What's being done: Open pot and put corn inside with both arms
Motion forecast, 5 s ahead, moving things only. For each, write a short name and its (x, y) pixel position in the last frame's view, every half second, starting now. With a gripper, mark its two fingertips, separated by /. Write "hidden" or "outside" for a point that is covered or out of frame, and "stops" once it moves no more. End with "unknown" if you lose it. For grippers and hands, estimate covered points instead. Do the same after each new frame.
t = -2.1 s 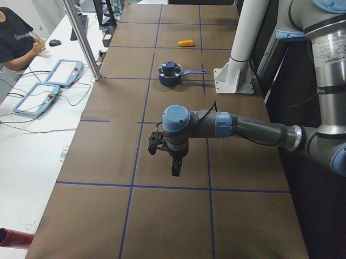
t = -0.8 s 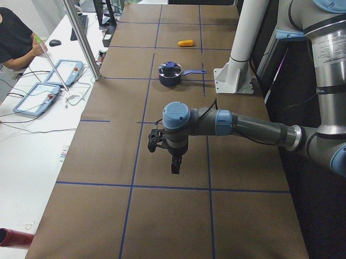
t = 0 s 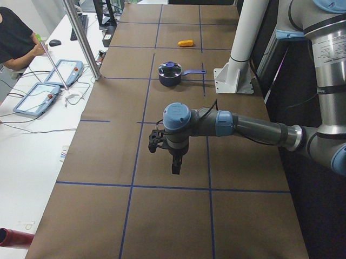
glass lid with blue knob: (170, 69) (170, 69) (170, 69) (170, 69) (170, 69) (170, 69) (170, 69) (170, 69) (170, 69) (170, 83) (171, 96)
left gripper: (176, 174)/(176, 170) (174, 170)/(175, 166) (173, 164)/(174, 160) (166, 129)/(167, 126) (166, 107)/(167, 105) (165, 87)/(166, 84) (165, 66)/(166, 64) (166, 66)/(168, 64) (168, 67)/(170, 65) (169, 81)/(171, 79) (170, 95)/(171, 93)

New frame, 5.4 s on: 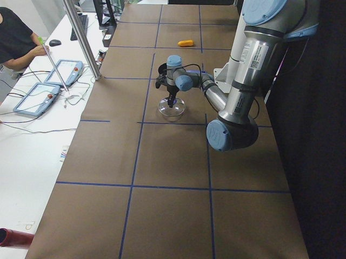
yellow corn cob: (186, 43) (186, 43) (186, 43) (186, 43) (186, 43) (185, 43) (184, 44) (182, 46) (178, 54) (172, 63) (170, 73)
left gripper: (170, 106)/(172, 103) (172, 109)/(173, 106) (171, 112)/(172, 109) (173, 118)/(174, 115) (177, 126)/(178, 123) (178, 125)/(179, 122) (179, 124)/(179, 121) stops
right gripper: outside outside (179, 6)/(180, 5) (180, 18)/(180, 16) (181, 37)/(181, 35) (182, 41)/(182, 38) (183, 44)/(183, 42) (183, 49)/(183, 47) (178, 57)/(179, 55) (173, 65)/(173, 62) (170, 65)/(171, 63)

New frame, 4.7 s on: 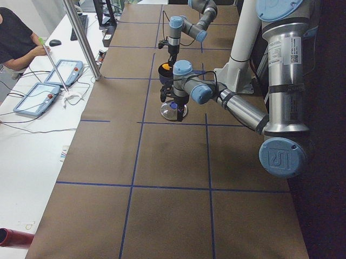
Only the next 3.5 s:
yellow corn cob: (170, 67) (170, 75) stops
left gripper: (180, 121)/(180, 119) (179, 125)/(180, 122) (172, 142)/(173, 138) (167, 157)/(169, 153) (169, 167)/(170, 163) (170, 177)/(171, 172) (170, 179)/(171, 175) (170, 182)/(171, 178)
right gripper: (170, 68)/(171, 65) (170, 59)/(172, 57) (173, 32)/(174, 30) (175, 11)/(175, 9) outside outside outside outside

